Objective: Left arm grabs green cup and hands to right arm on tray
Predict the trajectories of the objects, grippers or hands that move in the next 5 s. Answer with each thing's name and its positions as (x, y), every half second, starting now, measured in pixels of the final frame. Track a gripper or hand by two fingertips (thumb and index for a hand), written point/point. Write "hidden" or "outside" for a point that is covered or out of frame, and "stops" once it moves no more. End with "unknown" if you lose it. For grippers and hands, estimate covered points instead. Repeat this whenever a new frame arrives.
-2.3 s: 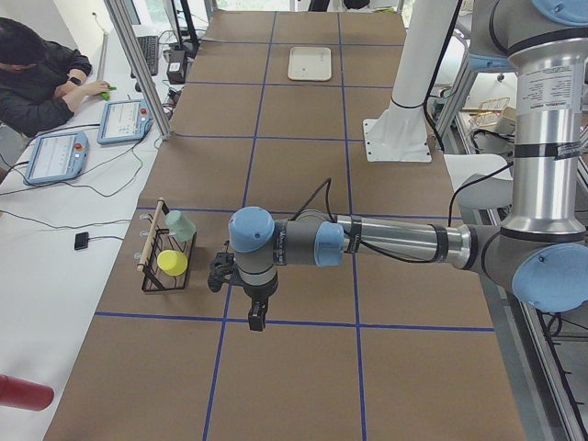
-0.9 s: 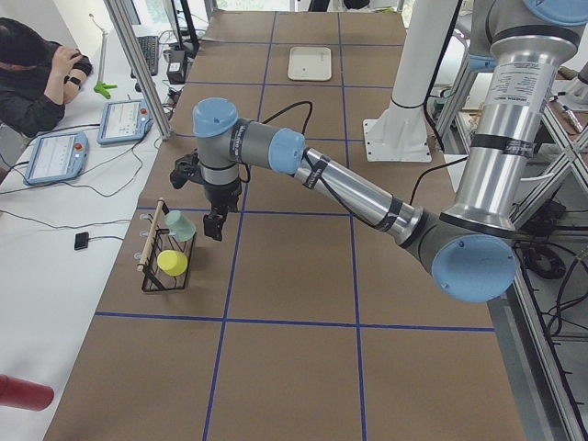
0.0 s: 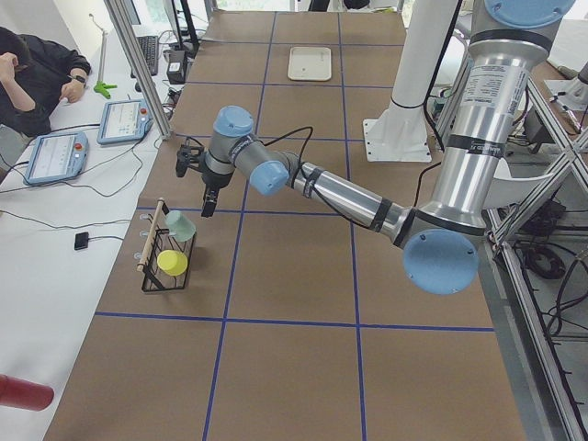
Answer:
robot's left gripper: (205, 215)/(209, 191) (201, 214)/(202, 191) (191, 215)/(192, 194) (180, 224)/(182, 203) (177, 227)/(180, 206) (180, 229)/(183, 208) (181, 232)/(183, 211) (180, 234)/(183, 214) (179, 234)/(182, 214) (176, 234)/(179, 214) (172, 232)/(174, 212)

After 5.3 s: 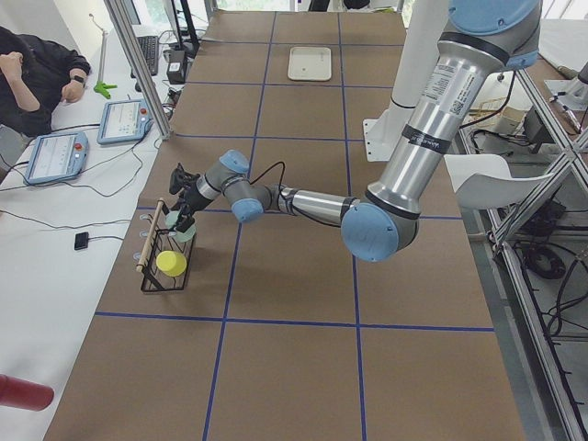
pale green cup: (181, 226) (180, 224) (179, 222) (178, 220) (174, 214) (170, 209) (168, 201) (167, 190) (166, 180) (175, 169) (188, 158)
robot's left gripper: (172, 231)/(174, 212) (171, 230)/(173, 213) (171, 229)/(173, 214) (169, 224)/(171, 210) (166, 217)/(168, 203) (162, 212)/(164, 197) (155, 207)/(158, 192) (150, 193)/(153, 177) (156, 184)/(157, 167) (165, 181)/(164, 163) (181, 169)/(178, 151)
robot's right gripper: (299, 3)/outside (299, 3)/outside (298, 3)/outside (299, 3)/outside (299, 3)/outside (299, 3)/outside (299, 3)/outside (296, 2)/outside (286, 1)/outside outside (251, 1)/outside

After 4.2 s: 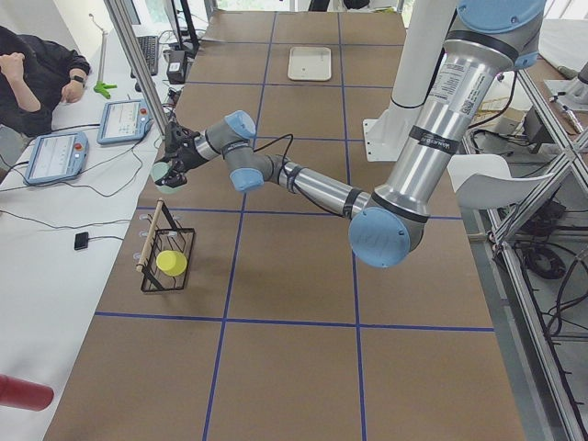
pale green cup: (166, 176) (179, 166) (194, 152) (216, 132) (235, 112) (249, 92) (263, 73) (270, 67) (274, 67) (279, 70) (281, 70)
robot's left gripper: (158, 183)/(158, 166) (170, 178)/(168, 160) (189, 164)/(185, 146) (215, 144)/(208, 126) (236, 121)/(226, 106) (248, 105)/(237, 91) (262, 89)/(250, 78) (275, 80)/(262, 70) (275, 81)/(263, 72) (281, 85)/(269, 75) (285, 86)/(273, 76)
robot's right gripper: (279, 0)/outside outside (249, 4)/(253, 5) (247, 15)/(251, 21) (256, 29)/(259, 41) (270, 40)/(271, 56) (273, 40)/(273, 57) (274, 50)/(273, 66) (280, 59)/(279, 72) stops

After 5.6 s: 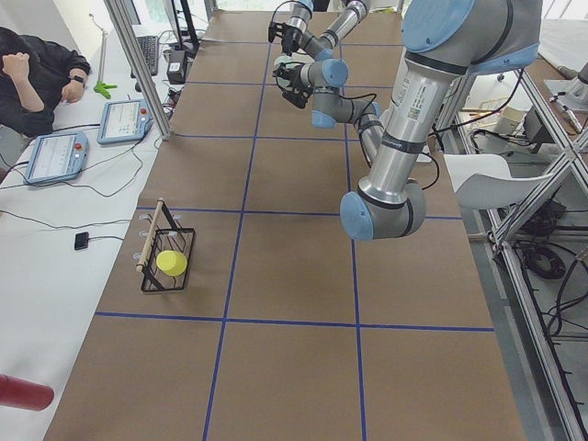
person's left-side hand: (25, 63)/(28, 56) (26, 63)/(29, 56) (21, 62)/(24, 55) (17, 60)/(18, 54) (14, 59)/(11, 53) stops
robot's right gripper: (279, 63)/(278, 76) (280, 63)/(278, 76) (279, 64)/(278, 76) (279, 66)/(278, 76) (279, 67)/(278, 76) (279, 68)/(279, 75) (280, 71)/(279, 76) (280, 72)/(280, 76) stops

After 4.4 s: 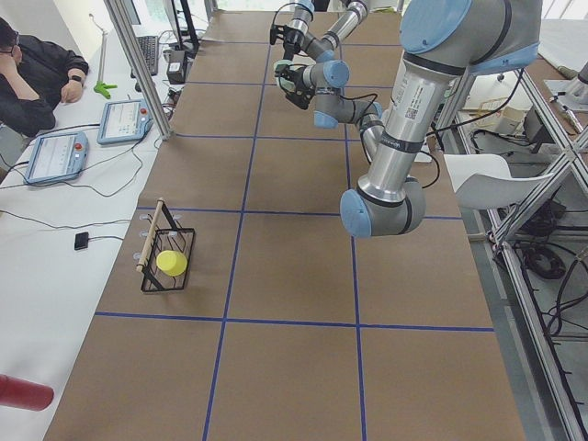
pale green cup: (284, 74) (277, 75) (268, 74) (254, 67) (253, 62) (261, 57) (270, 54) (282, 53) (293, 52) (301, 53) (305, 58)
robot's left gripper: (294, 88)/(277, 75) (293, 89)/(276, 75) (292, 89)/(276, 74) (290, 97)/(277, 77) (282, 109)/(276, 86) (267, 116)/(264, 94) (255, 118)/(255, 96) (244, 125)/(246, 103) (244, 130)/(245, 109) stops
robot's right gripper: (280, 74)/(280, 74) (278, 75)/(278, 75) (264, 71)/(264, 72) (249, 63)/(249, 63) (249, 54)/(249, 53) (258, 50)/(258, 50) (269, 43)/(269, 42) (286, 39)/(286, 39) (294, 43)/(294, 42) (297, 47)/(297, 47) (299, 50)/(299, 49)

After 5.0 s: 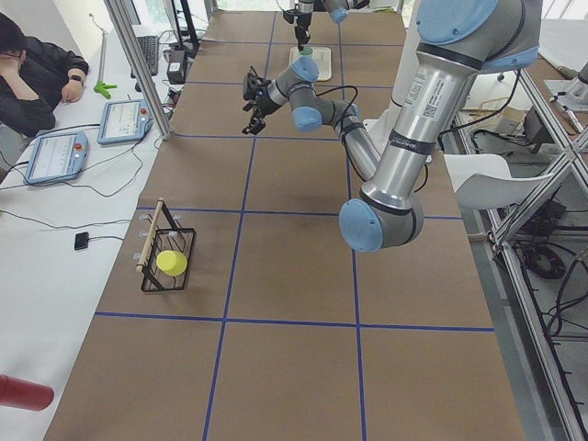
robot's left gripper: (244, 132)/(245, 112) (244, 133)/(245, 112) (240, 136)/(241, 115) (219, 164)/(225, 146) (213, 220)/(223, 197) (222, 282)/(236, 254) (243, 318)/(254, 286) (258, 335)/(266, 302) (263, 333)/(270, 299) stops
robot's right gripper: (299, 50)/(299, 49) (303, 51)/(297, 46) (304, 43)/(297, 37) (298, 26)/(291, 19) (292, 6)/outside outside outside (297, 3)/outside (296, 4)/outside stops

